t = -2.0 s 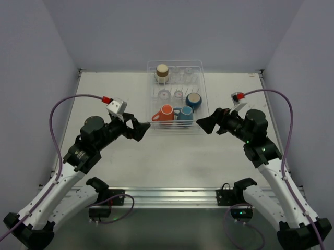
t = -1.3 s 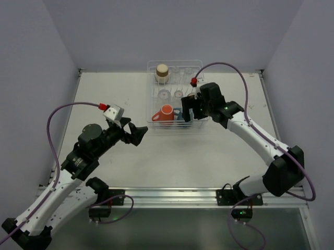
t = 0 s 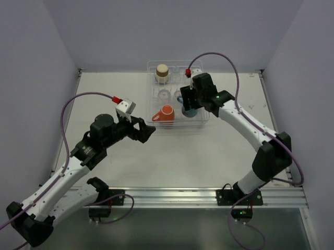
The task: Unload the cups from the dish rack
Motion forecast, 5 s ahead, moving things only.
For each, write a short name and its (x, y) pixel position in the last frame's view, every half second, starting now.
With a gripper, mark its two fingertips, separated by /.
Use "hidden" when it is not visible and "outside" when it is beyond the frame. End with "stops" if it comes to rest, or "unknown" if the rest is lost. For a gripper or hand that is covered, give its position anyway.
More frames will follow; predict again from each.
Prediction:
light blue mug: (189, 106) (190, 104) (186, 110) (180, 110) (165, 102) (122, 81) (106, 104) stops
robot's left gripper: (140, 120)/(155, 128) (165, 115)/(173, 119) (174, 116)/(180, 120) (178, 117)/(179, 118) (168, 111)/(169, 111) (123, 83)/(124, 83) (112, 108)/(113, 108) (107, 108)/(115, 108) (98, 103)/(116, 102) (111, 89)/(130, 88) (127, 121)/(144, 126)
robot's right gripper: (185, 104)/(198, 100) (190, 106)/(201, 107) (190, 108)/(197, 109) (186, 108)/(190, 109) (183, 114)/(187, 115) (186, 120)/(195, 118) (183, 119)/(197, 117) (177, 119)/(192, 117) (170, 119)/(186, 116) (165, 110)/(182, 109) (156, 103)/(173, 107)

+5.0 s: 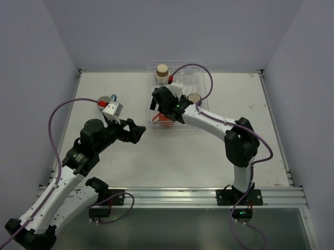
orange mug: (165, 115) (166, 116) (167, 115) (169, 114) (171, 115) (172, 115) (171, 113) (171, 116) (168, 108) (169, 105) (165, 102)
robot's left gripper: (129, 122)/(145, 128) (129, 123)/(145, 131) (130, 123)/(146, 129) (141, 122)/(156, 127) (141, 118)/(155, 123) (136, 120)/(150, 127) (136, 121)/(151, 128) (138, 122)/(152, 129) (142, 121)/(153, 126) (151, 119)/(160, 123) (155, 110)/(164, 116)
robot's right gripper: (156, 104)/(173, 108) (162, 109)/(178, 114) (163, 109)/(176, 114) (174, 97)/(177, 99) (164, 107)/(181, 111) (165, 109)/(181, 113) (167, 105)/(179, 109) (171, 111)/(183, 114) (171, 101)/(182, 107) (175, 100)/(181, 107) (174, 98)/(176, 106)

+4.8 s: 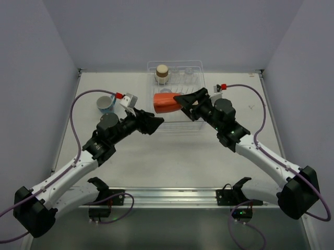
orange mug: (168, 103) (161, 102) (153, 99) (130, 91) (124, 98) (126, 104) stops
robot's left gripper: (154, 114)/(163, 119) (157, 108)/(163, 112) (156, 110)/(157, 110) (136, 93)/(137, 93) (130, 103)/(130, 103) (131, 108)/(131, 108) (127, 102)/(132, 102) (120, 92)/(137, 91) (119, 93)/(136, 94) (127, 114)/(143, 120) (129, 114)/(146, 121)
robot's right gripper: (175, 97)/(179, 105) (172, 101)/(173, 109) (171, 96)/(169, 106) (179, 103)/(185, 110) (181, 117)/(195, 121) (182, 117)/(197, 119) (181, 112)/(199, 113) (180, 109)/(197, 109) (185, 106)/(193, 107) (190, 108)/(196, 109) (192, 111)/(195, 112)

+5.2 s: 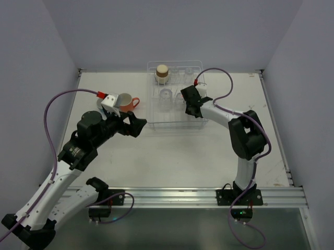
dark blue round mug: hidden hidden hidden (193, 93) (182, 95) (173, 100) (164, 101) (129, 115) (115, 135) stops
robot's left gripper: (129, 114)/(146, 121) (128, 114)/(145, 120) (130, 114)/(146, 121) (150, 116)/(157, 119) (166, 109)/(172, 113) (169, 100)/(174, 104) (171, 101)/(171, 102) (139, 114)/(140, 114) (124, 136)/(126, 136) (120, 135)/(125, 135) (110, 120)/(128, 117)
robot's right gripper: (191, 110)/(195, 111) (192, 111)/(194, 111) (196, 103)/(197, 104) (193, 101)/(195, 101) (180, 107)/(181, 107) (175, 113)/(175, 113) (168, 115)/(170, 116) (176, 119)/(184, 119) (175, 123)/(189, 122) (175, 124)/(189, 124) (173, 111)/(189, 110)

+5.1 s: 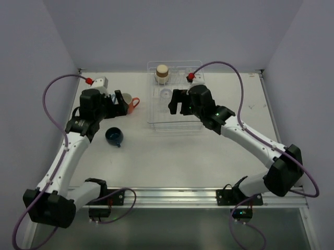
large clear glass: (165, 99) (165, 99) (165, 99) (167, 98) (169, 96) (170, 102) (169, 111) (168, 113) (158, 114) (138, 132) (131, 148)
robot's left gripper: (110, 109)/(128, 107) (129, 118)/(144, 123) (132, 118)/(147, 126) (132, 118)/(147, 125) (140, 117)/(153, 123) (156, 111)/(164, 116) (163, 111)/(167, 114) (166, 112)/(167, 113) (162, 111)/(162, 111) (142, 136)/(142, 136) (139, 155)/(140, 156)
robot's right gripper: (169, 105)/(186, 104) (157, 96)/(174, 93) (157, 95)/(173, 93) (161, 94)/(173, 92) (166, 80)/(179, 81) (174, 102)/(181, 105) (173, 105)/(177, 107) (172, 105)/(175, 108) (175, 108)/(179, 112) (187, 112)/(198, 114) (188, 116)/(202, 117)

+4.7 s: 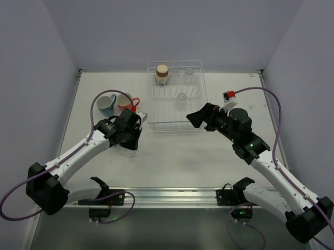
wire dish rack: (177, 96) (177, 96) (177, 96) (177, 96) (177, 96) (177, 96) (177, 96) (177, 98) (177, 102) stops
cream and brown cup: (162, 74) (162, 74) (162, 74) (162, 74) (162, 74) (162, 74) (162, 74) hidden (163, 80) stops
small clear glass: (181, 101) (181, 101) (181, 101) (181, 101) (181, 101) (181, 101) (181, 101) (181, 102) (182, 106) stops
robot's left gripper: (136, 148)/(136, 149) (140, 156)/(141, 156) (137, 150)/(143, 153) (134, 133)/(151, 139) (133, 112)/(153, 118) (146, 86)/(166, 89) (158, 68)/(175, 68) (157, 68)/(174, 69) (156, 70)/(172, 70) (156, 75)/(171, 76) (158, 75)/(170, 75)
robot's right gripper: (188, 115)/(201, 117) (188, 116)/(202, 118) (188, 118)/(202, 119) (187, 109)/(201, 110) (177, 91)/(191, 91) (178, 88)/(190, 88) (185, 91)/(195, 91) (181, 113)/(185, 113) (177, 125)/(181, 124) (178, 128)/(185, 127) (179, 123)/(188, 122)

